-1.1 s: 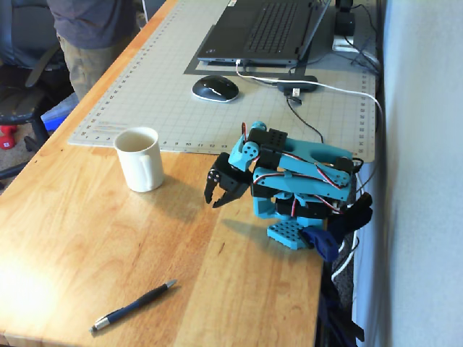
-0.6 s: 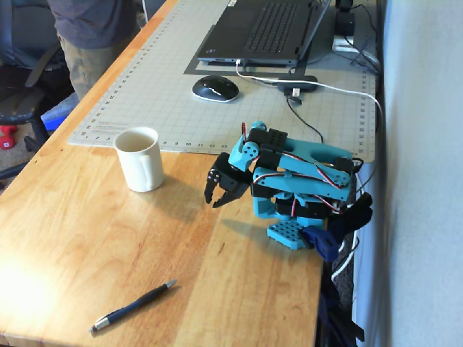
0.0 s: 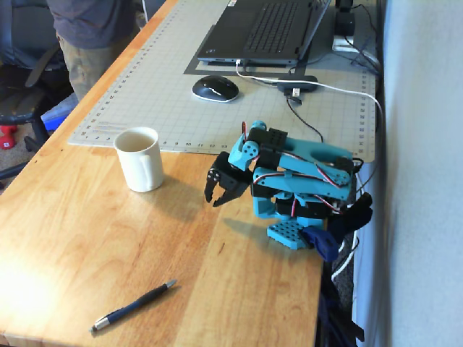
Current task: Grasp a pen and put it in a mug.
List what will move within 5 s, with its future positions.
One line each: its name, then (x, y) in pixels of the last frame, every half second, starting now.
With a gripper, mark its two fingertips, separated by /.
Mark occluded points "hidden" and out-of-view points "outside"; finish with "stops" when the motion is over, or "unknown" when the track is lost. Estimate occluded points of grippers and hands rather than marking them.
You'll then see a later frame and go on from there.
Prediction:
dark blue pen: (133, 307) (133, 307) (133, 307) (133, 307) (133, 307) (133, 307) (133, 307) (133, 308) (128, 303) (108, 272) (67, 203)
gripper: (212, 207)/(210, 206) (200, 190)/(198, 189) (155, 196)/(153, 194) (140, 249)/(135, 230) (133, 304)/(123, 280) (134, 319)/(123, 294) (132, 320)/(124, 302) (132, 319)/(129, 314) (130, 317)/(128, 312) (108, 295)/(107, 290) (48, 201)/(49, 197)

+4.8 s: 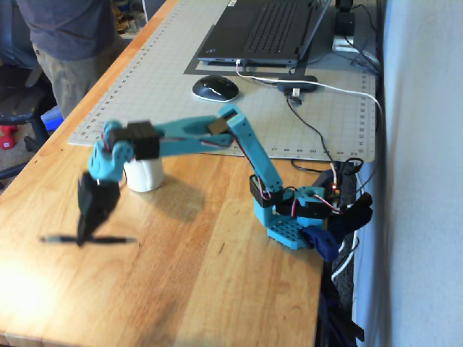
dark blue pen: (88, 239) (37, 150) (58, 77) (93, 85) (114, 98) (116, 115) (123, 138) (130, 150) stops
gripper: (80, 249)/(80, 244) (25, 149)/(28, 145) (51, 76)/(55, 72) (88, 77)/(91, 72) (114, 105)/(117, 100) (107, 118)/(110, 113) (110, 132)/(112, 127) (110, 133)/(117, 118) (119, 124)/(119, 110) (179, 157)/(174, 152) (206, 192)/(204, 190)

